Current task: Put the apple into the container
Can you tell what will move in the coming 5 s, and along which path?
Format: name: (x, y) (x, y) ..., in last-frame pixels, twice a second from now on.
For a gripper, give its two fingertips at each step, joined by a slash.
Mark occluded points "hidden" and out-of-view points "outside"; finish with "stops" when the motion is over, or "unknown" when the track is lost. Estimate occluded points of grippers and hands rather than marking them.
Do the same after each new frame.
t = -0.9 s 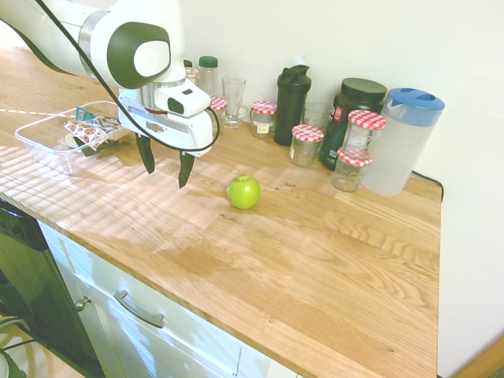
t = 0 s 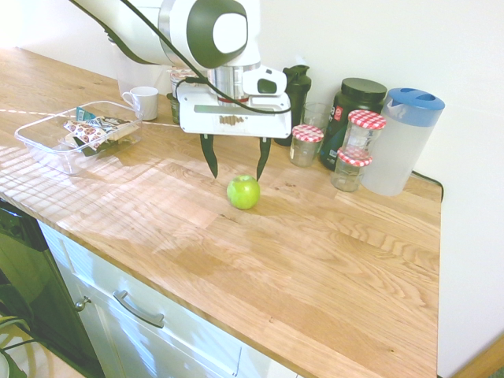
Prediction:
green apple: (243, 192) (243, 192) (243, 192) (223, 177) (172, 133) (122, 89) (71, 98) (53, 110) (49, 121) (50, 137) (52, 146)
robot gripper: (216, 177)/(257, 181) (220, 184)/(259, 188) (224, 190)/(261, 195) (208, 176)/(239, 182) (157, 131)/(189, 138) (107, 87)/(140, 94) (55, 97)/(89, 102) (37, 108)/(71, 114) (33, 120)/(67, 125) (35, 131)/(68, 136) (36, 116)/(71, 123)

